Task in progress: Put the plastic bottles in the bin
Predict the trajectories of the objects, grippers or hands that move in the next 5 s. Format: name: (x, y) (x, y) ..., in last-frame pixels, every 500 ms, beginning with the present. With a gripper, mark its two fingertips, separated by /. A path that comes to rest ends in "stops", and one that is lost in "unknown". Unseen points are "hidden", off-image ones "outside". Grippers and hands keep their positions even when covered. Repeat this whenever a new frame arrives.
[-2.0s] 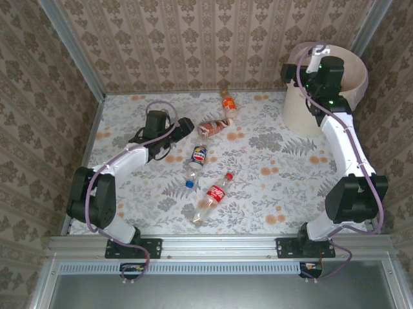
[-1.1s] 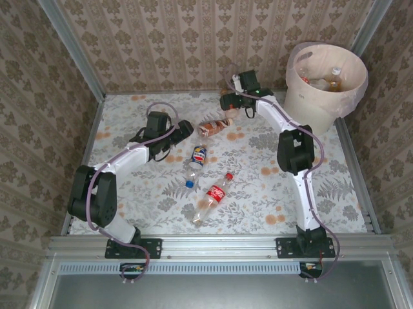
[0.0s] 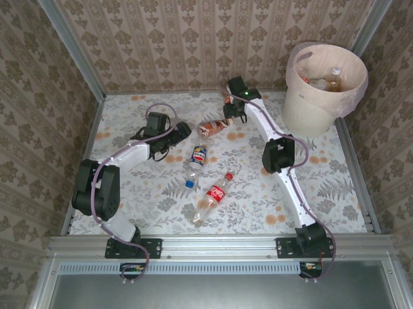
orange-label bottle: (228, 102) (235, 93) (254, 84) (298, 70) (332, 60) (322, 71) stops
brown-label bottle: (214, 127) (214, 127) (214, 127) (214, 127) (214, 127) (214, 127) (214, 127) (214, 127) (214, 127) (214, 127) (209, 119)
robot's left gripper: (171, 143)/(187, 131) (170, 143)/(186, 131) (172, 142)/(188, 131) (174, 141)/(191, 130) (174, 139)/(191, 129) (173, 139)/(190, 129) (178, 131)/(196, 124) (193, 123)/(213, 126) (201, 121)/(220, 127) (201, 124)/(217, 131) (199, 127)/(210, 132)
robot's right gripper: (229, 114)/(240, 111) (235, 106)/(247, 103) (252, 100)/(266, 97) (299, 85)/(313, 88) (321, 67)/(334, 77) (315, 52)/(329, 66) (309, 57)/(326, 71) (288, 76)/(307, 85) (266, 113)/(285, 117) (270, 113)/(290, 118) (272, 114)/(292, 118)

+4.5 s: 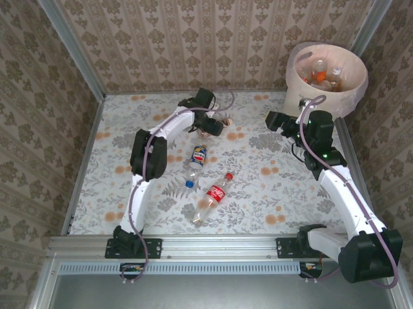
brown-label bottle: (214, 127) (209, 119) (204, 110) (199, 102) (209, 107) (218, 112) (224, 115) (225, 115) (251, 108) (294, 80) hidden
robot's left gripper: (201, 124)/(217, 131) (199, 127)/(210, 132) (193, 127)/(203, 130) (197, 112)/(207, 114) (207, 125)/(216, 125) (224, 125)/(230, 126) (226, 126)/(232, 127) (225, 124)/(235, 126) (217, 123)/(227, 123) (207, 123)/(220, 119) (204, 123)/(218, 119)
robot's right gripper: (270, 113)/(290, 118) (272, 114)/(292, 118) (273, 115)/(294, 121) (266, 113)/(285, 118) (245, 113)/(262, 118) (224, 107)/(238, 111) (221, 107)/(227, 111) (225, 106)/(230, 109) (253, 96)/(259, 99) (299, 63)/(307, 66) (338, 55)/(347, 60)

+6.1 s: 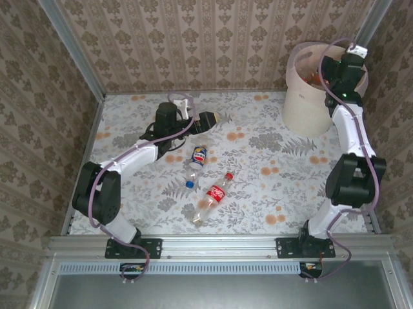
Coca-Cola bottle: (212, 199) (212, 199) (212, 199) (212, 199) (212, 199) (214, 198) (227, 172) (254, 127) (286, 89) (316, 58) (318, 63)
robot's left gripper: (202, 122)/(216, 118) (198, 125)/(212, 119) (184, 137)/(200, 127) (173, 145)/(189, 133) (170, 147)/(187, 135) (168, 149)/(185, 137) (169, 150)/(186, 138) (172, 150)/(188, 138) stops
robot's right gripper: (330, 60)/(352, 69) (316, 68)/(341, 76) (253, 116)/(275, 109) (212, 190)/(213, 165) (212, 218)/(202, 195) (213, 206)/(207, 193) (222, 189)/(222, 176) (239, 133)/(249, 125) (297, 57)/(314, 54) (310, 51)/(326, 51) (315, 63)/(330, 62)

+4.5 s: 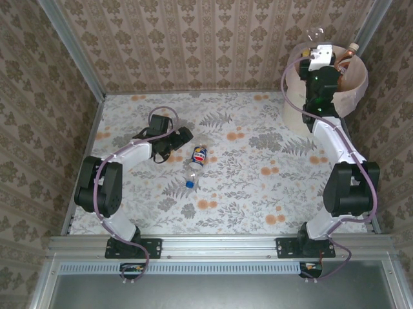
Coca-Cola bottle: (316, 58) (318, 63) (314, 69) (313, 70) (312, 70) stops
Pepsi bottle: (197, 162) (197, 162) (197, 162) (197, 162) (197, 162) (197, 162) (197, 162) (197, 162) (198, 162) (205, 153) (212, 144)
robot's left gripper: (173, 150)/(189, 138) (173, 151)/(189, 138) (174, 151)/(189, 139) (174, 151)/(190, 139) (175, 150)/(192, 139) (182, 150)/(202, 146) (185, 151)/(206, 149) (193, 146)/(212, 146) (198, 147)/(211, 147) (203, 126)/(215, 125) (216, 115)/(225, 113)
robot's right gripper: (310, 52)/(326, 52) (315, 63)/(330, 62) (307, 66)/(330, 67) (312, 70)/(325, 71) (307, 72)/(319, 72) (306, 73)/(331, 76) (299, 77)/(323, 83) (285, 107)/(306, 114) (283, 114)/(302, 121) (244, 126)/(262, 129) (218, 133)/(230, 131)

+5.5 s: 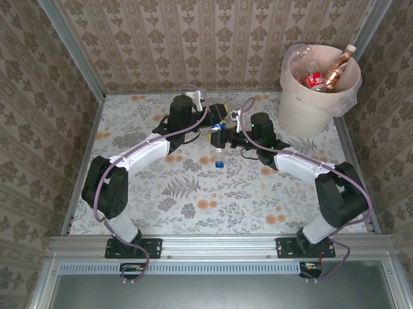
brown-label bottle: (338, 70) (338, 70) (338, 70) (338, 70) (338, 70) (338, 70) (338, 70) hidden hidden (332, 78) hidden
Pepsi bottle: (219, 136) (221, 134) (253, 111) (306, 74) (330, 60) hidden hidden hidden hidden hidden (337, 80)
robot's left gripper: (219, 113)/(227, 110) (218, 113)/(227, 110) (203, 98)/(219, 96) (192, 103)/(209, 99) (189, 108)/(206, 103) (187, 111)/(205, 105) (188, 114)/(205, 107) (188, 117)/(205, 110) (188, 118)/(205, 110) (187, 120)/(204, 113) (178, 122)/(195, 113)
robot's right gripper: (208, 135)/(220, 132) (212, 133)/(219, 132) (232, 125)/(239, 124) (325, 53)/(336, 56) (323, 51)/(335, 52) (339, 55)/(350, 57) (325, 73)/(338, 74) (317, 72)/(337, 75) (338, 57)/(351, 61) (329, 64)/(342, 68) (325, 55)/(347, 60)

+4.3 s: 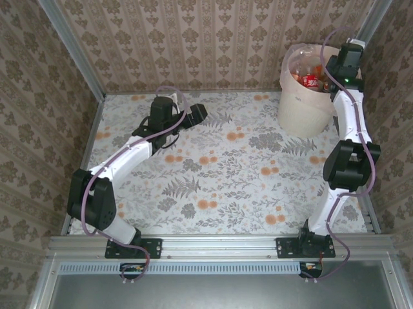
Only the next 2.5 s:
robot's left gripper: (187, 118)/(204, 111) (187, 121)/(204, 113) (160, 122)/(177, 112) (120, 134)/(142, 123) (116, 148)/(139, 142) (119, 142)/(143, 139)
robot's right gripper: (336, 62)/(347, 66) (324, 59)/(342, 63) (327, 64)/(351, 72) (318, 114)/(337, 127) (308, 140)/(325, 154) (291, 145)/(312, 153)

